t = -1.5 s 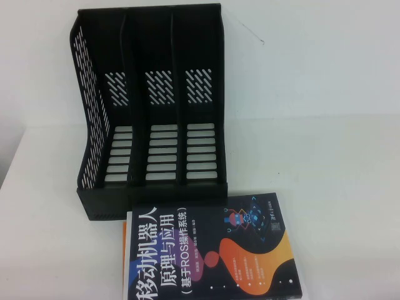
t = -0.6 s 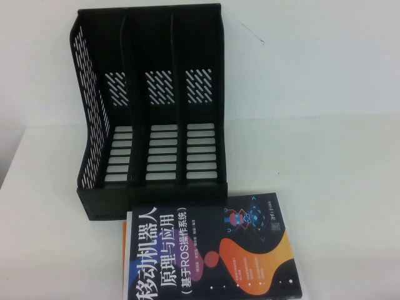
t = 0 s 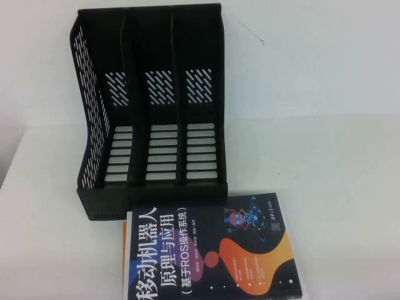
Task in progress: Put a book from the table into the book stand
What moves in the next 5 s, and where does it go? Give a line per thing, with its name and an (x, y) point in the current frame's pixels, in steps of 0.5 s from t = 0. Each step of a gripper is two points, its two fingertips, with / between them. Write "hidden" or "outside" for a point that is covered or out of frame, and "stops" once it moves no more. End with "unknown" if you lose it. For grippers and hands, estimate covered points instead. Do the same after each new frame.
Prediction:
dark book with orange cover design: (209, 249) (209, 249) (209, 249) (209, 249) (209, 249) (209, 249) (209, 249) (209, 249) (205, 249) (182, 250) (176, 253)
robot's left gripper: outside outside outside outside outside outside (30, 247)/(30, 247) (91, 239)/(91, 239) (102, 220)/(102, 220) (95, 199)/(95, 199) (72, 200)/(72, 200)
robot's right gripper: outside outside outside outside outside outside outside (333, 252)/(333, 252) (295, 248)/(295, 248) (264, 242)/(264, 242) (257, 247)/(258, 247)

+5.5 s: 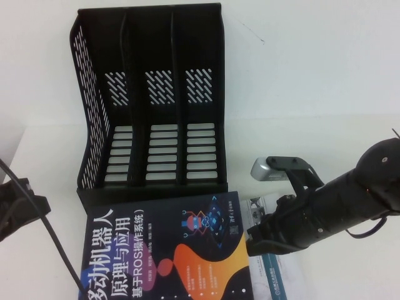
dark book with orange cover design: (164, 255) (162, 255) (163, 258) (163, 258) (163, 258) (163, 258) (165, 254) (119, 212) (109, 55) (159, 71) (177, 84)
robot's left gripper: (47, 205)/(47, 205) (27, 206)/(27, 206) (37, 220)/(37, 220) (63, 238)/(64, 238) (75, 264)/(85, 240) (112, 265)/(119, 247) (116, 247)/(117, 242) (84, 183)/(87, 178) (64, 6)/outside (131, 27)/(139, 23) (150, 46)/(156, 42)
robot's right gripper: (248, 250)/(248, 249) (248, 228)/(248, 228) (305, 219)/(305, 219) outside outside (313, 298)/(313, 298) stops

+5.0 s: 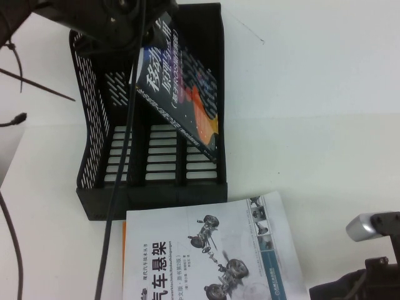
dark book with orange cover design: (177, 84) (188, 104) stops
robot's left gripper: (150, 46)/(156, 42) (170, 70)/(177, 68) (162, 53)/(187, 45) (129, 19)/(130, 19) (65, 109)/(65, 109) outside outside outside outside outside outside
robot's right gripper: (312, 297)/(313, 297) (315, 291)/(315, 291) (312, 293)/(313, 293) (311, 292)/(311, 292) (306, 265)/(307, 265) (359, 219)/(359, 219) outside outside outside outside outside

